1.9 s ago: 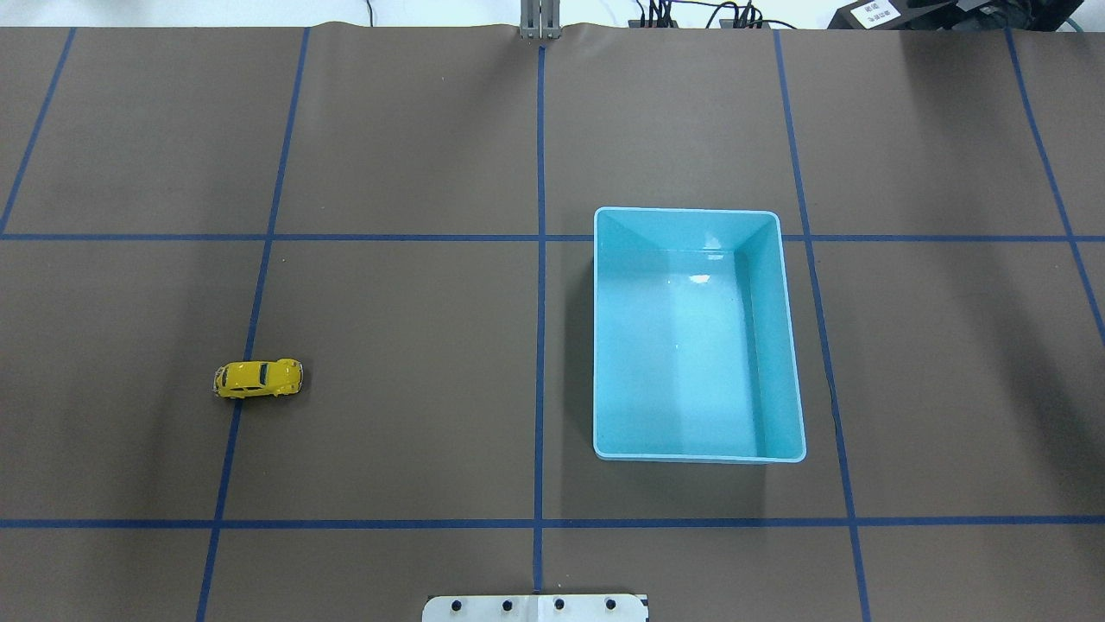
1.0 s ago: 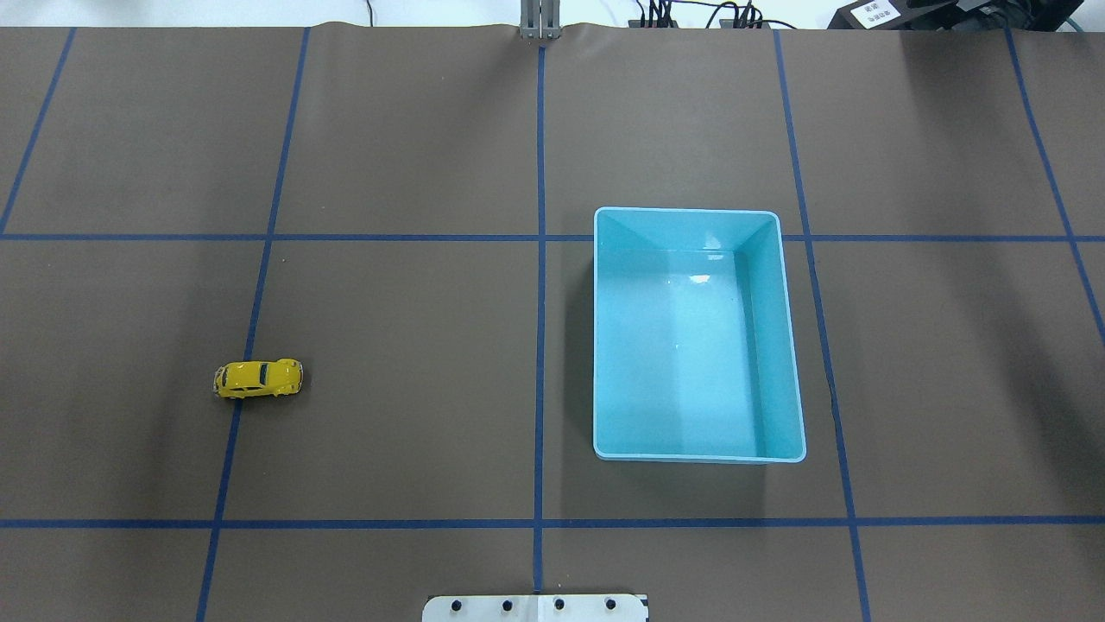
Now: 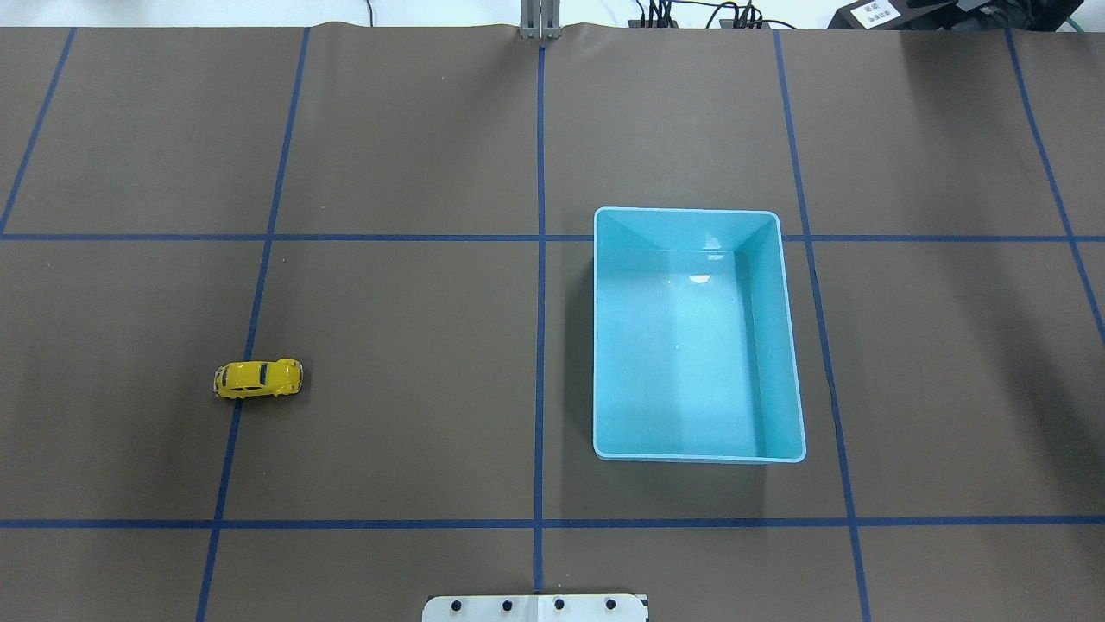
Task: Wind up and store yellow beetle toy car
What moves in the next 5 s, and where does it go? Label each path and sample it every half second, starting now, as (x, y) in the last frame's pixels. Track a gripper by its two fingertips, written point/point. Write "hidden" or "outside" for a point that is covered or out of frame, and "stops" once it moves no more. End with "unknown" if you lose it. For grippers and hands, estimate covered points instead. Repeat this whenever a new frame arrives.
robot's left gripper: outside outside outside/(20, 189) (50, 163)/(80, 224) (139, 191)/(151, 258) (189, 214)/(195, 283) (236, 245)/(237, 313) (267, 280)/(267, 346) (286, 313)/(286, 378) (279, 336)/(278, 400) (278, 345)/(275, 408)

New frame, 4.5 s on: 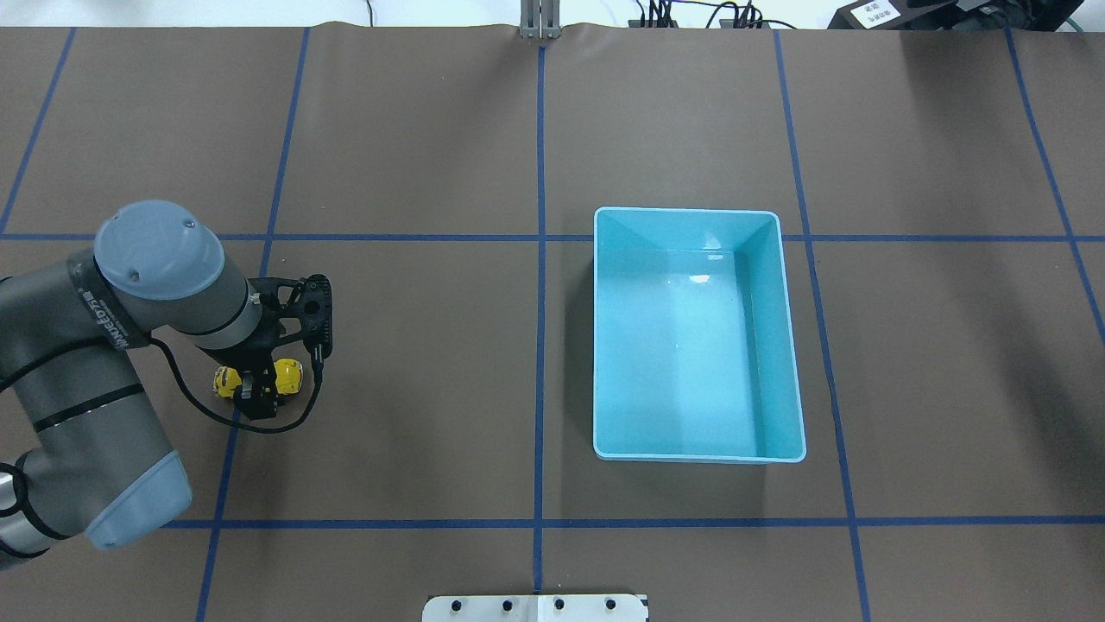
yellow beetle toy car: (259, 378) (259, 378) (259, 378) (259, 378) (259, 378) (259, 378) (257, 376) (253, 366) (255, 353) (258, 348) (263, 347)
robot's left gripper: (279, 336)/(278, 400) (278, 345)/(275, 408) (283, 344)/(281, 406) (280, 345)/(278, 407) (278, 346)/(276, 408) (282, 347)/(280, 403) (281, 357)/(280, 394) (279, 351)/(277, 384) (281, 334)/(278, 368) (286, 327)/(284, 361) (286, 326)/(285, 360)

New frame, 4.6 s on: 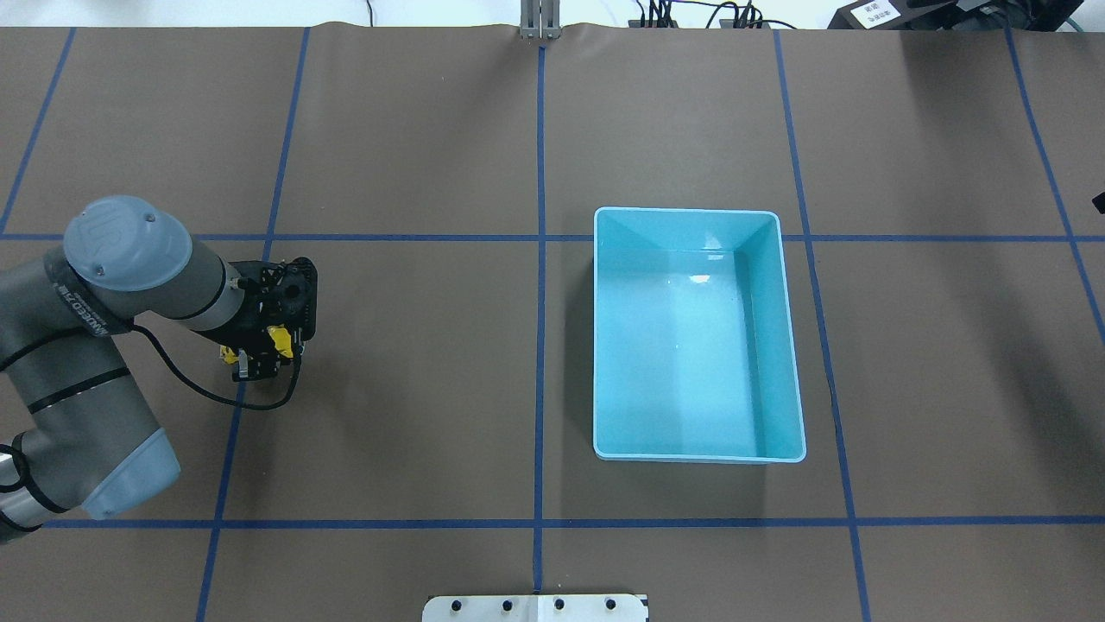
yellow beetle toy car: (259, 347) (265, 347) (270, 347) (273, 351) (264, 351) (245, 353) (225, 361) (205, 367) (188, 371) (174, 370) (211, 367)
robot's left gripper: (286, 326)/(284, 360) (287, 325)/(285, 359) (293, 325)/(291, 359) (296, 330)/(293, 363) (288, 331)/(285, 364) (270, 333)/(267, 366) (250, 343)/(246, 375) (231, 349)/(227, 382) (213, 354)/(209, 387) (201, 353)/(196, 386) (193, 341)/(187, 391)
robot's right gripper: (1098, 207)/outside (1103, 203)/outside outside outside (1103, 202)/outside (1103, 202)/outside outside outside (1103, 201)/outside (1103, 200)/outside (1097, 184)/outside

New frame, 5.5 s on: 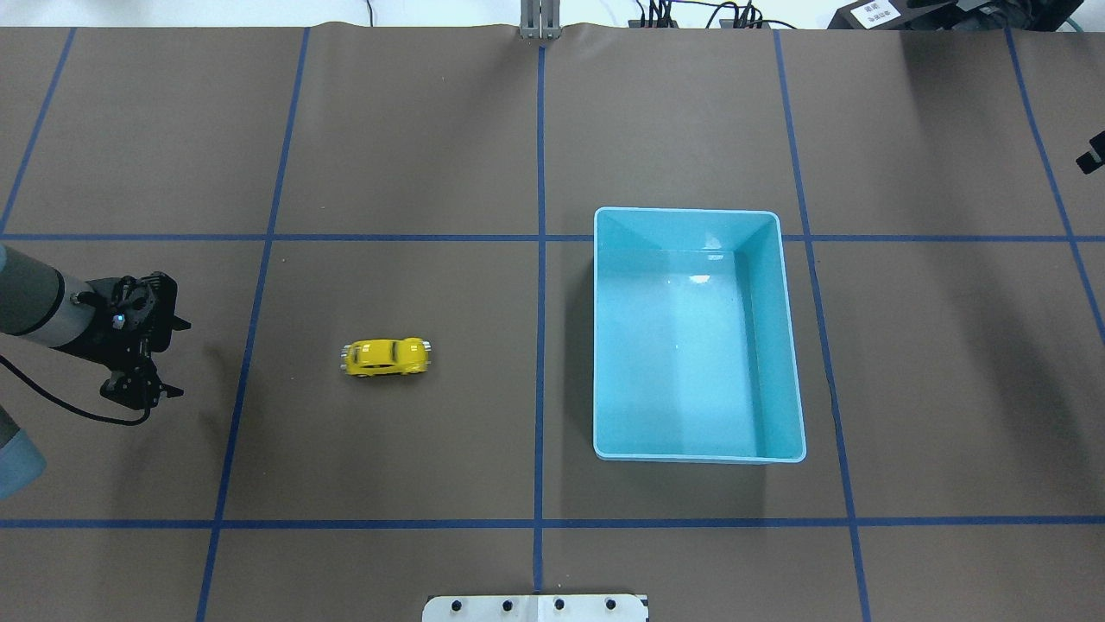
yellow beetle toy car: (387, 358) (516, 342) (530, 340) stops
robot's left gripper: (187, 330)/(179, 391) (148, 298)/(146, 358) (55, 255)/(62, 310) outside outside outside outside outside outside outside outside
robot's right gripper: (1082, 168)/outside (1081, 179)/outside (1080, 175)/outside (1003, 167)/(1056, 136) (899, 170)/(951, 129) (790, 226)/(834, 173) (661, 304)/(696, 242) (539, 342)/(565, 276) (500, 363)/(522, 299) (510, 365)/(527, 304) (518, 366)/(535, 306)

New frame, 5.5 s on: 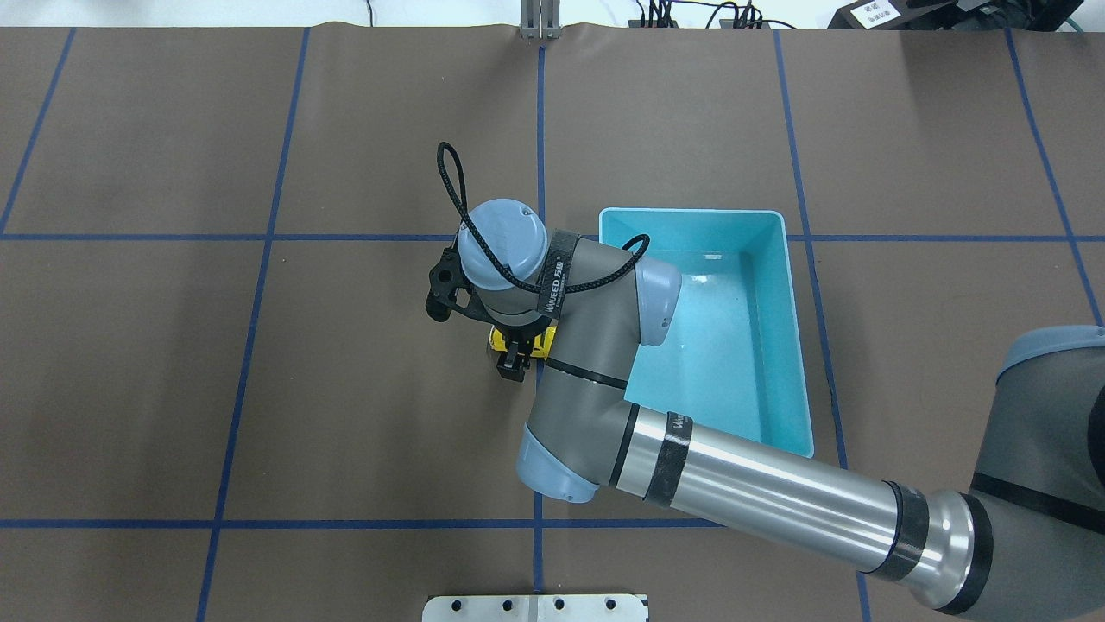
yellow beetle toy car: (530, 340) (523, 337) (521, 324) (685, 332) (674, 347) stops
robot's right gripper: (522, 365)/(537, 310) (520, 356)/(528, 326) (513, 343)/(527, 310) (679, 352)/(687, 316) (668, 361)/(673, 329) (669, 361)/(674, 330) (674, 361)/(679, 331) (686, 356)/(698, 294) (823, 290)/(846, 230) (1060, 225)/outside outside

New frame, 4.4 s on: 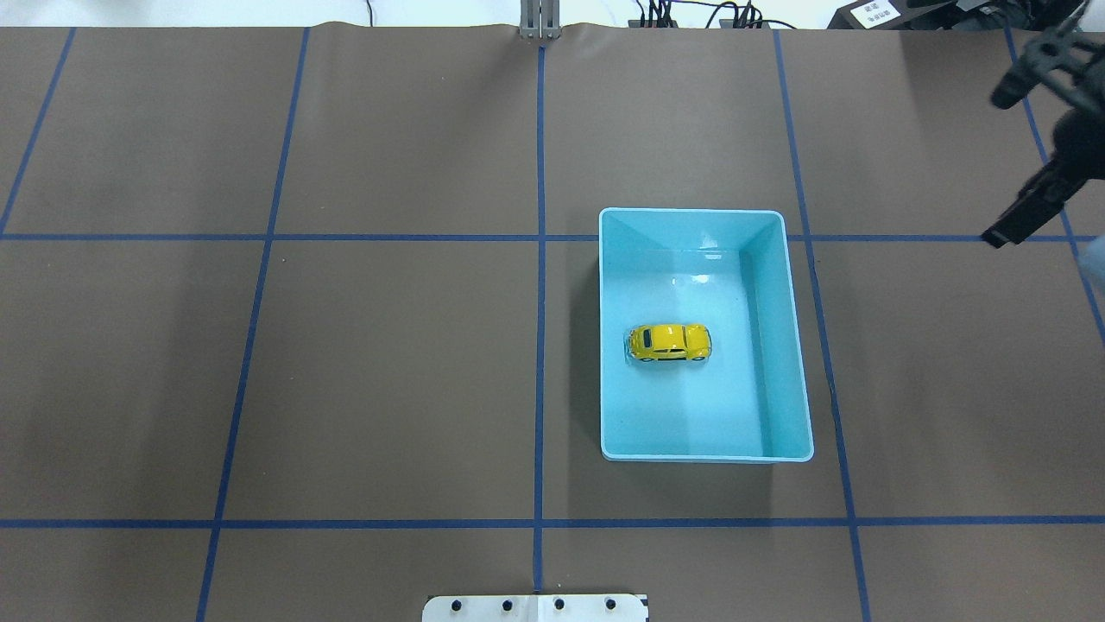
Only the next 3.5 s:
robot's right gripper: (996, 240)/(1038, 191) outside outside outside outside stops

